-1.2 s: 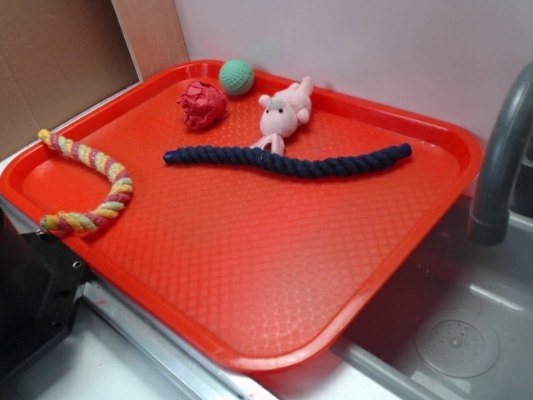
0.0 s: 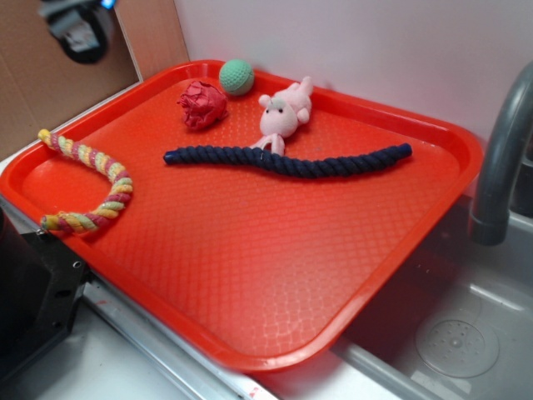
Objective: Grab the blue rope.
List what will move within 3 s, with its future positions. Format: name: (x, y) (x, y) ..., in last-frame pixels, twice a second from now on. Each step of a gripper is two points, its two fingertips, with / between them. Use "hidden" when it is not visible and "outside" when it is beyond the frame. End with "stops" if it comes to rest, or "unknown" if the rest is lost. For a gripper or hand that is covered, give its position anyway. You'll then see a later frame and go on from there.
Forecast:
dark blue rope: (288, 165) (288, 165) (288, 165) (288, 165) (290, 165) (266, 152) (202, 125)
robot's right gripper: (118, 14)/(118, 50) (219, 47)/(206, 89) (288, 101)/(271, 145) (318, 147)/(300, 186) (323, 167)/(313, 188) (321, 173)/(314, 189) (232, 116)/(238, 131)

